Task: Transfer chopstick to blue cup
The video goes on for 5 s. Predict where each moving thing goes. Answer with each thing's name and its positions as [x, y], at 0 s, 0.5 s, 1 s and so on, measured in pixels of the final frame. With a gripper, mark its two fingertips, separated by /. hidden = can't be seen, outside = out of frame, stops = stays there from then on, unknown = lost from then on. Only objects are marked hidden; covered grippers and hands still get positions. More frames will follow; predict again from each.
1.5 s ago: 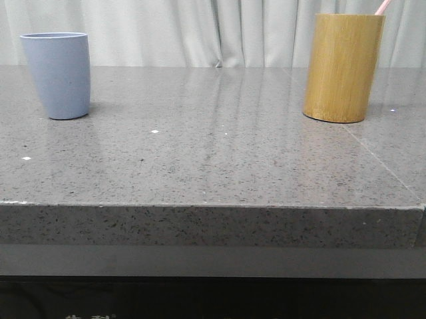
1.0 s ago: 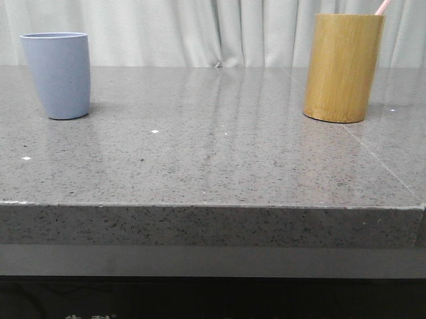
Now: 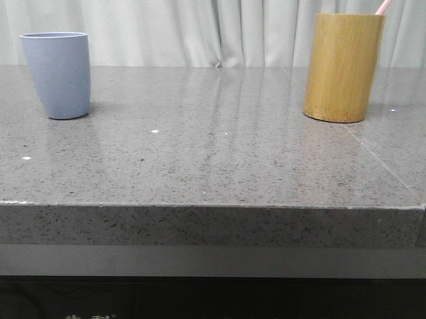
blue cup: [59, 75] [59, 75] [59, 75] [59, 75] [59, 75] [59, 75] [69, 65] [103, 63] [176, 72] [219, 77] [220, 78]
black left gripper: outside outside outside outside outside [3, 50]/[56, 46] [24, 41]/[51, 39] [66, 39]/[77, 39] [142, 48]/[152, 47] [186, 54]/[197, 53] outside

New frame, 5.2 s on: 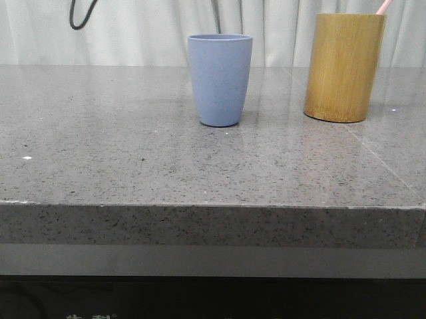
pink chopstick: [379, 13] [379, 13] [379, 13] [377, 13] [371, 9] [365, 7] hidden hidden [213, 20] [208, 21] [204, 23]

